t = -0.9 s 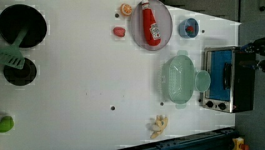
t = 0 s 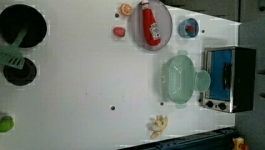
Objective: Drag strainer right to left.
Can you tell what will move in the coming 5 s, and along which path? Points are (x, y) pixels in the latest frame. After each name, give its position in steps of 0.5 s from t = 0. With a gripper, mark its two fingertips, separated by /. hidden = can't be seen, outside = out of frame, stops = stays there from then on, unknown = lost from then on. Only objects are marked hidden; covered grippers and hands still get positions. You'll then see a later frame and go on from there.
green oval strainer: (179, 80) (179, 80) (179, 80) (178, 80) (170, 81) (162, 82) (149, 79) (137, 77) (124, 77) (110, 78) (101, 80)
black robot gripper: (258, 73)/(260, 95) (184, 80)/(191, 98) (169, 78)/(173, 95) (169, 72)/(168, 92) (160, 74)/(160, 94) (151, 76)/(153, 96) (133, 73)/(135, 92) (122, 72)/(124, 93) (108, 70)/(109, 91) (92, 72)/(93, 94) (81, 75)/(83, 97)

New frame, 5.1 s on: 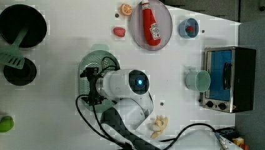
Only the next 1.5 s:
black robot gripper: (80, 76)/(82, 98) (115, 72)/(126, 97) (240, 46)/(247, 72) outside

